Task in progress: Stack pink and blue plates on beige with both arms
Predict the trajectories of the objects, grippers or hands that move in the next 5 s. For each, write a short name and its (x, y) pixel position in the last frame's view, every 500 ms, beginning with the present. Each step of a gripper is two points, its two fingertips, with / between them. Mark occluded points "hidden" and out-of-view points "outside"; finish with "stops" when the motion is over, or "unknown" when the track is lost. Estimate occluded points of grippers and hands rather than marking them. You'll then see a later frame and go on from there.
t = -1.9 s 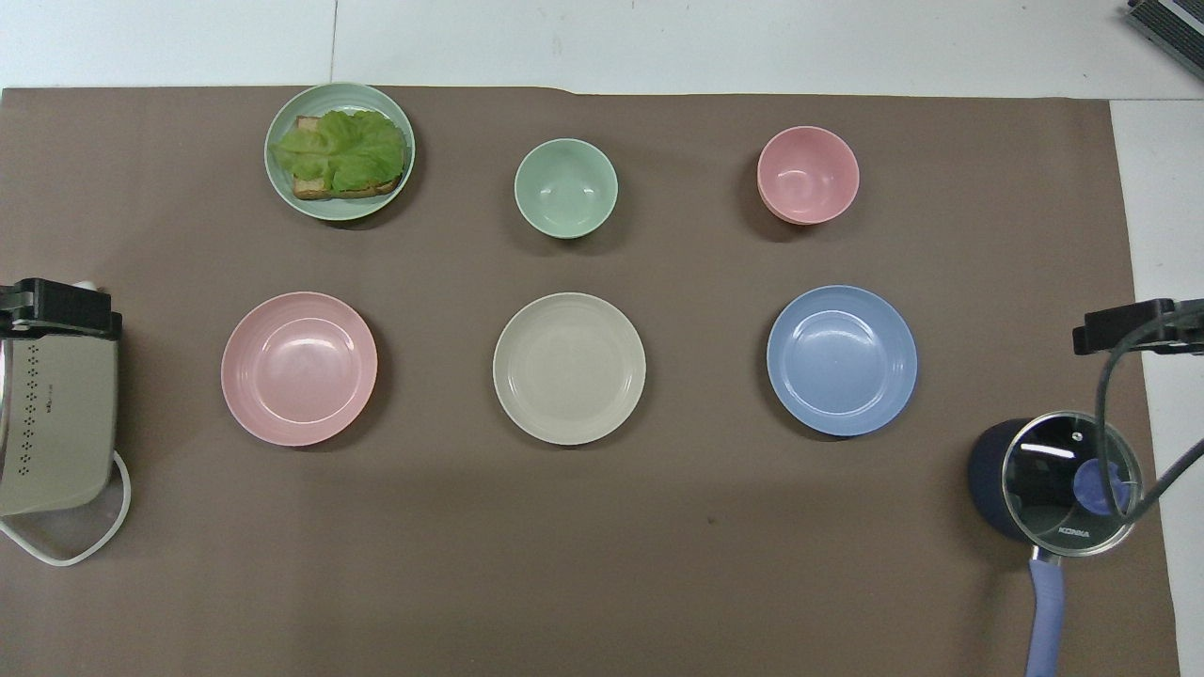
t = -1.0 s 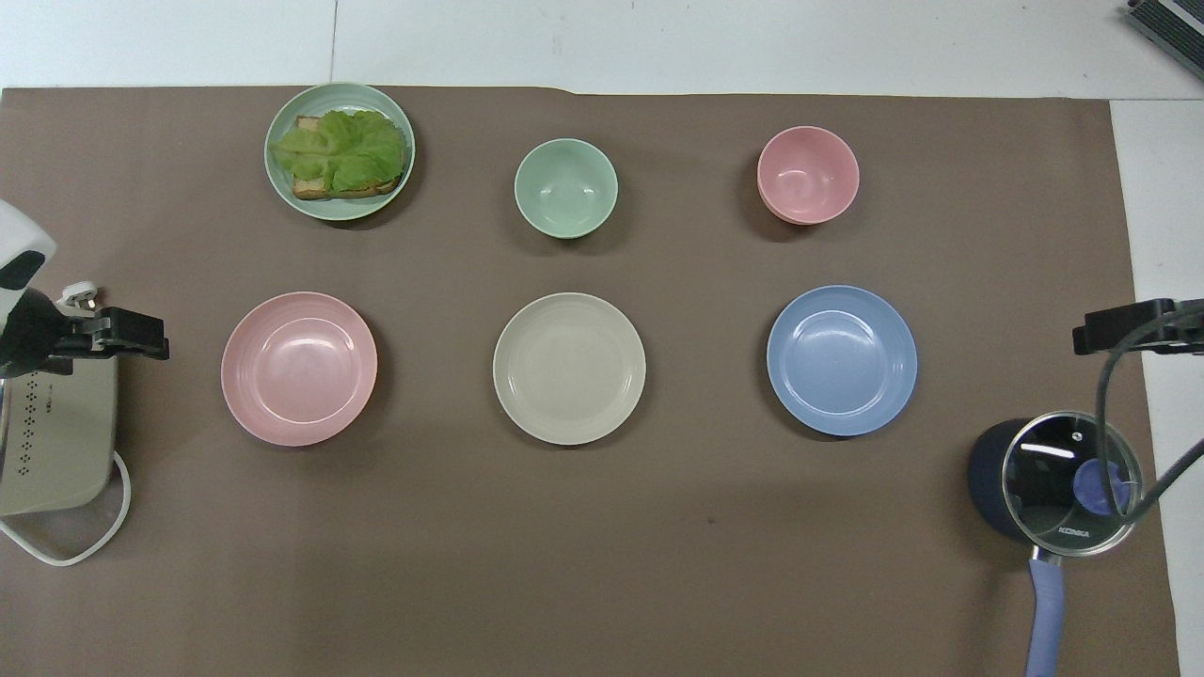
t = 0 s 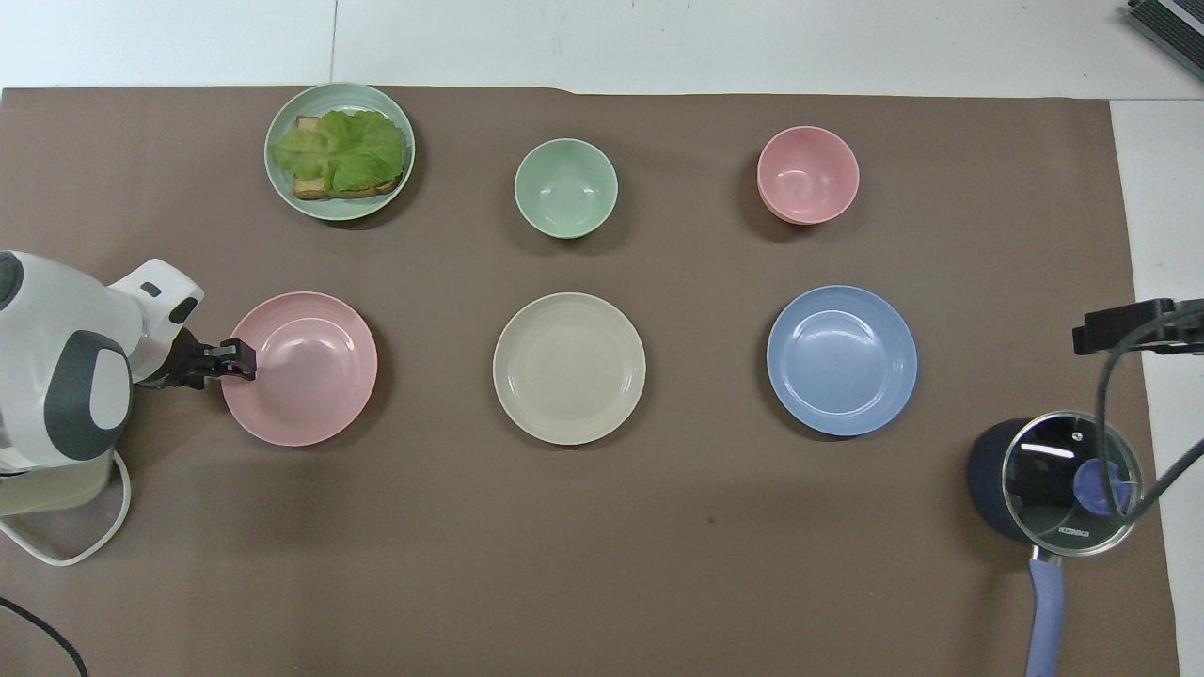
pink plate: (299, 369) (289, 353) (325, 331) (491, 327) (552, 351) (567, 362) stops
robot's left gripper: (247, 369)/(197, 379) (212, 377)/(209, 377) (239, 350)/(236, 351) (416, 352)/(413, 353) (485, 375)/(483, 376) (495, 377)/(487, 380) (510, 353)/(453, 379) (338, 292)/(266, 318) (171, 279)/(78, 286) (147, 275)/(47, 280) (147, 275)/(47, 280)
robot's right gripper: (1194, 341)/(1085, 340) (1194, 341)/(1085, 340) (1194, 341)/(1085, 340) (1194, 341)/(1085, 340) outside/(1095, 345) (1174, 335)/(1070, 335) (1018, 326)/(941, 331) (965, 348)/(898, 353) (941, 354)/(880, 359) (914, 359)/(892, 361) (924, 341)/(920, 342)

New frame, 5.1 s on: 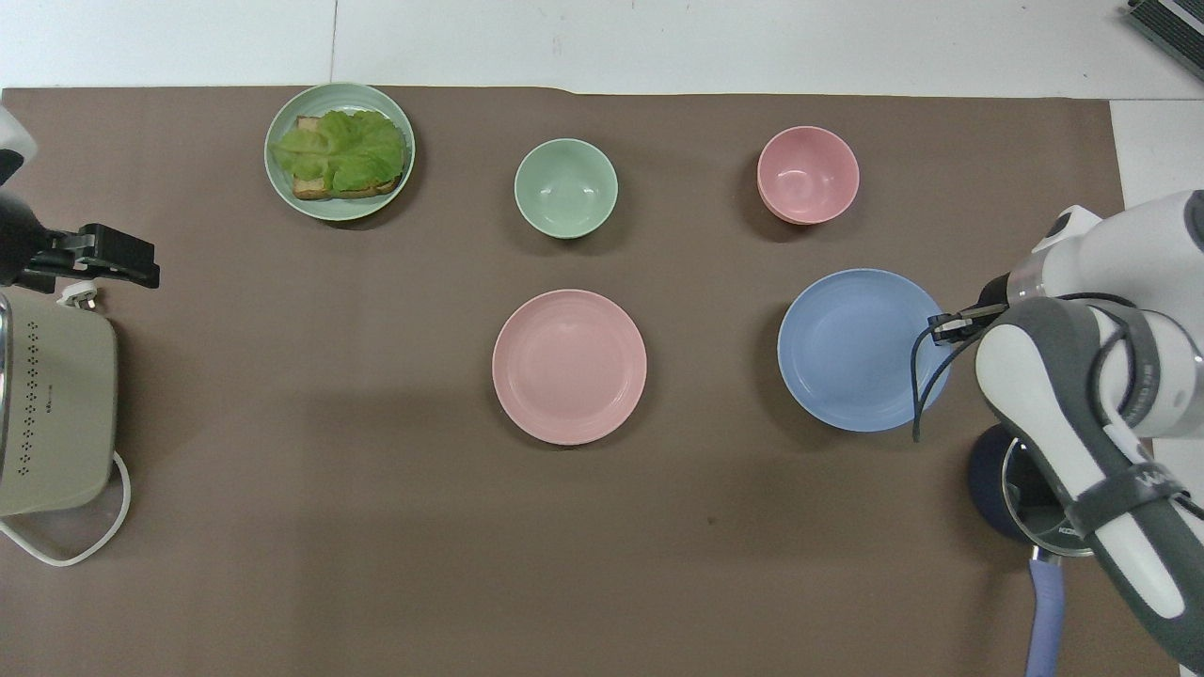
blue plate: (864, 350) (882, 353) (722, 356) (623, 360) (594, 372) (582, 377) (573, 373) stops
robot's right gripper: (939, 336)/(935, 337) (974, 345)/(970, 345) (820, 364)/(816, 364) (695, 366)/(691, 366) (674, 378)/(671, 378) (657, 385)/(654, 385) (644, 382)/(641, 382) (671, 367)/(629, 365) (755, 302)/(685, 306) (883, 280)/(802, 277) (1029, 290)/(935, 277)

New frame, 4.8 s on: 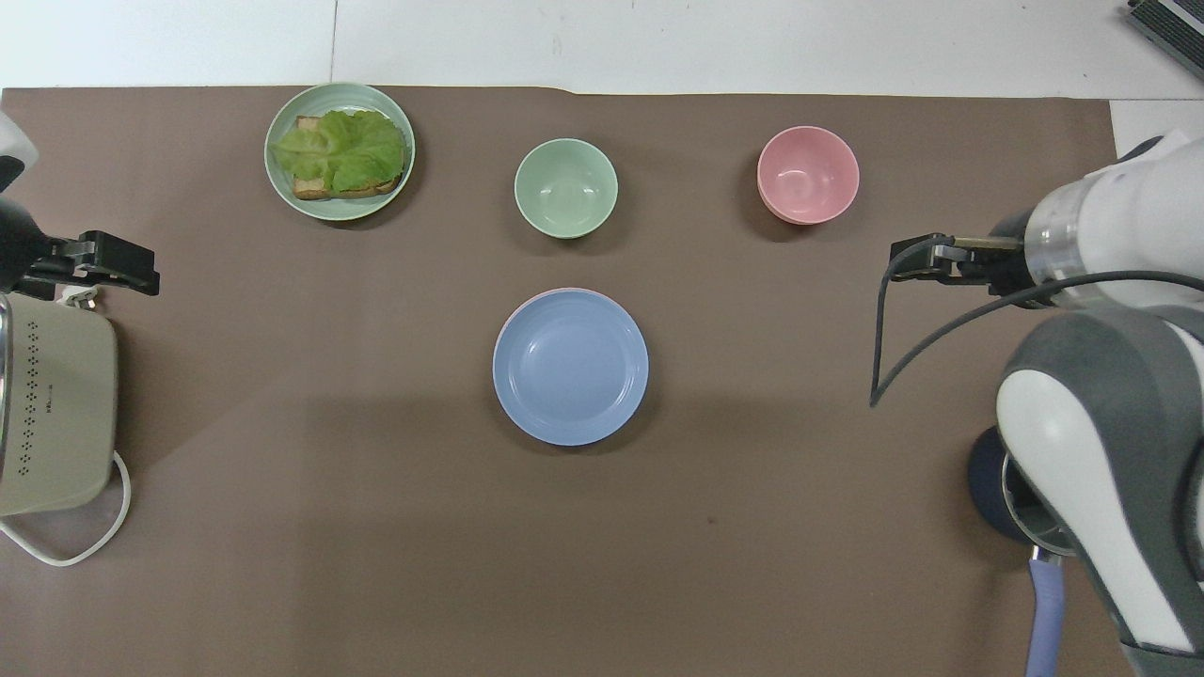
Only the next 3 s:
robot's right gripper: (984, 281)/(895, 270) (1125, 310)/(1020, 301) (1182, 336)/(1073, 331) outside/(1094, 337) (1202, 354)/(1090, 356) stops

